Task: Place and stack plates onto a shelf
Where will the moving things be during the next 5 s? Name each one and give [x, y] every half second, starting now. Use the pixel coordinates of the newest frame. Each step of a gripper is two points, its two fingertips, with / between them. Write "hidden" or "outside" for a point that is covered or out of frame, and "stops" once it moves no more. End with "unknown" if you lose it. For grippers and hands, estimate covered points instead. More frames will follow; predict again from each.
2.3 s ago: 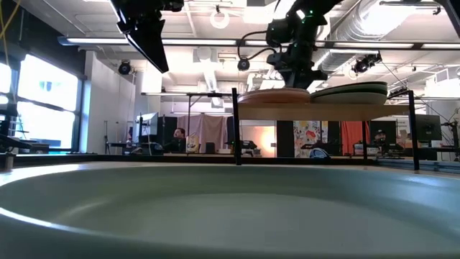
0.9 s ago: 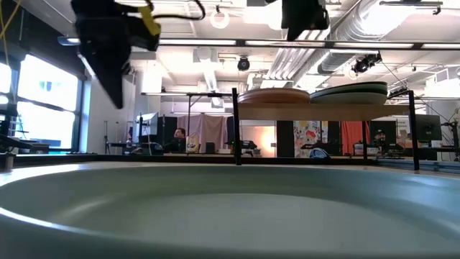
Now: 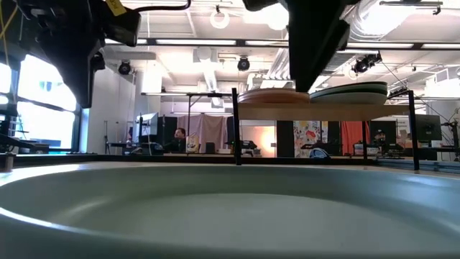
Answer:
pale green plate: [248, 214] [248, 214] [249, 215] [251, 212] [264, 165] [277, 118] [279, 84] [268, 74] [271, 74] [273, 81] [273, 87]
robot's left gripper: [89, 107]/[86, 104] [89, 107]/[86, 104] [89, 107]/[86, 104] [89, 107]/[86, 104] [101, 104]/[99, 100] [113, 102]/[112, 99] [129, 106]/[131, 104] [149, 108]/[154, 106] stops
robot's right gripper: [297, 80]/[300, 90] [306, 138]/[310, 141] [321, 184]/[325, 181] [333, 193]/[333, 192] [342, 146]/[342, 146] [312, 97]/[312, 97] [290, 69]/[290, 69] [288, 71]/[288, 71] [296, 73]/[296, 73] [299, 82]/[299, 82] [298, 91]/[298, 91]

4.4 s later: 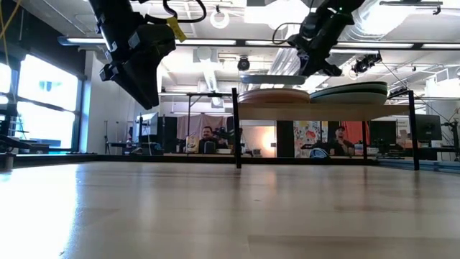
pale green plate: [273, 80] [273, 86] stops
robot's right gripper: [298, 82]/[298, 82] [298, 90]/[298, 90] [297, 90]/[297, 90] [298, 90]/[298, 90] [299, 91]/[299, 91] [301, 91]/[301, 91] [303, 92]/[303, 92] [299, 90]/[304, 93] [299, 82]/[307, 87] [304, 76]/[311, 82] [303, 77]/[310, 82]

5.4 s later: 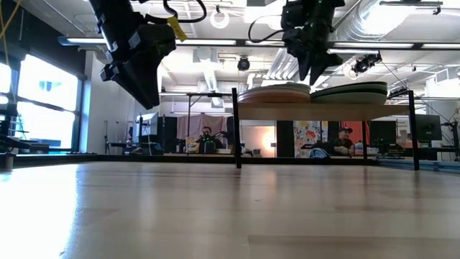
robot's left gripper: [151, 108]/[156, 106] [152, 108]/[157, 106] [158, 96]/[162, 93] [150, 7]/outside outside [110, 4]/outside [113, 40]/[107, 32] [113, 63]/[107, 56] [115, 66]/[109, 59] stops
robot's right gripper: [303, 81]/[310, 85] [300, 84]/[307, 88] [299, 80]/[305, 84] [308, 56]/[312, 61] [310, 8]/[312, 15] [313, 11]/[315, 19] [310, 43]/[312, 52] [314, 71]/[315, 79] [320, 91]/[321, 98] [328, 99]/[329, 106] [338, 110]/[338, 117]

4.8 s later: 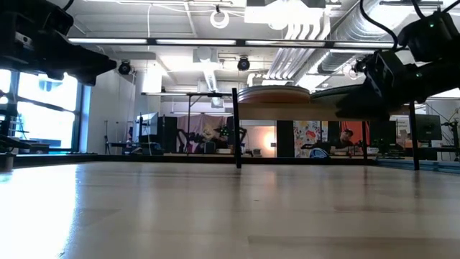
robot's left gripper: [116, 65]/[110, 62] [116, 65]/[110, 62] [116, 65]/[110, 61] [116, 65]/[110, 61] [116, 65]/[110, 61] [118, 66]/[112, 63] [125, 74]/[122, 71] stops
robot's right gripper: [335, 105]/[335, 113] [342, 122]/[343, 128] [343, 126]/[344, 131] [343, 125]/[344, 130] [346, 85]/[344, 93] [354, 56]/[350, 66] stops

